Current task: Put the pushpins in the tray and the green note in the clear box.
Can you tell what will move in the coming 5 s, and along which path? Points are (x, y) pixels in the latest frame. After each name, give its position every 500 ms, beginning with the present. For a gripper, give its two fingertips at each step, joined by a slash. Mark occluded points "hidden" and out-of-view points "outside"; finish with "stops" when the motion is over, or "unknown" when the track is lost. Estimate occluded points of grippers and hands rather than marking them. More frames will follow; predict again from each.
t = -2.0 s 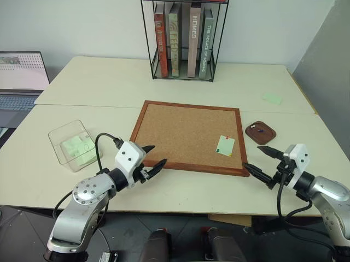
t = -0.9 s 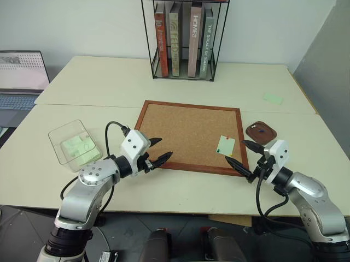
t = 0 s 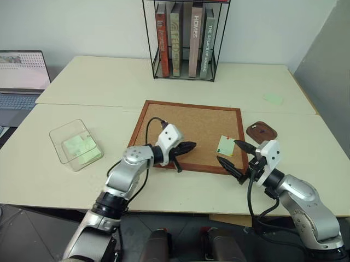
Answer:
left gripper: (196, 143)/(196, 145) (201, 144)/(201, 146) (201, 147)/(201, 149) (201, 149)/(201, 151) stops
right gripper: (234, 141)/(217, 156) (232, 137)/(218, 149) (232, 135)/(221, 142) (230, 133)/(224, 137) (228, 132)/(224, 135) (227, 131)/(224, 133) (229, 128)/(227, 129) (246, 118)/(244, 119) (257, 131)/(255, 132) (261, 131)/(257, 134) (269, 128)/(254, 133)

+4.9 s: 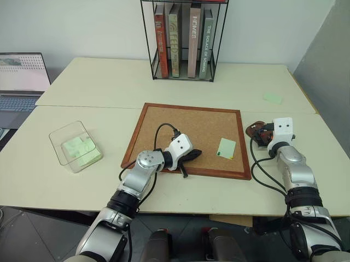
yellow pushpin: (231, 158) (231, 158) (231, 158) hidden (231, 158) hidden hidden hidden hidden (264, 135) hidden
right gripper: (268, 129)/(253, 135) (275, 123)/(255, 126) (281, 116)/(256, 116) (253, 137)/(234, 147) (236, 150)/(224, 159) (231, 156)/(229, 157) (229, 149)/(228, 151) (240, 139)/(239, 140) (257, 134)/(255, 135) (265, 132)/(257, 136) (259, 125)/(240, 130)

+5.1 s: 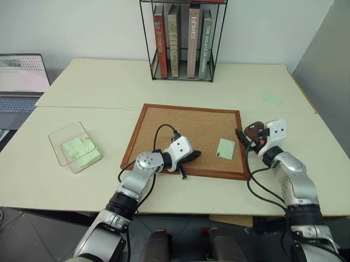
green note: (226, 148) (226, 148) (226, 148) (225, 150) (219, 148) (217, 142) (212, 142) (211, 142) (211, 142) (210, 148) (212, 140)
left gripper: (201, 152)/(201, 153) (200, 152)/(200, 154) (200, 152)/(200, 154) (201, 153)/(201, 155) (196, 146)/(198, 151) (190, 136)/(193, 146) (201, 134)/(205, 148) (208, 137)/(211, 149) (210, 144)/(211, 146) (207, 148)/(208, 150) (209, 140)/(210, 142)
right gripper: (257, 123)/(236, 129) (226, 143)/(212, 154) (221, 147)/(215, 153) (218, 151)/(216, 154) (213, 143)/(212, 145) (212, 137)/(211, 139) (209, 136)/(208, 138) (208, 136)/(206, 138) (207, 136)/(206, 138) (219, 128)/(218, 130) (256, 129)/(255, 131)

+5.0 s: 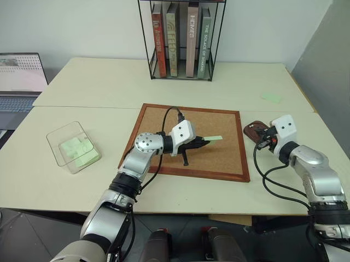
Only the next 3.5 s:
green note: (212, 140) (210, 138) (209, 137) (183, 110) (98, 112) (53, 140) (60, 143) (67, 146)
left gripper: (209, 140)/(210, 142) (207, 138)/(208, 139) (206, 137)/(207, 139) (183, 110)/(183, 111) (98, 114)/(99, 115) (55, 141)/(55, 143) (53, 132)/(65, 136) (52, 123)/(74, 128)
right gripper: (256, 129)/(255, 131) (258, 131)/(256, 132) (266, 126)/(251, 133) (261, 102)/(240, 110) (188, 122)/(179, 148) (173, 135)/(168, 160) stops

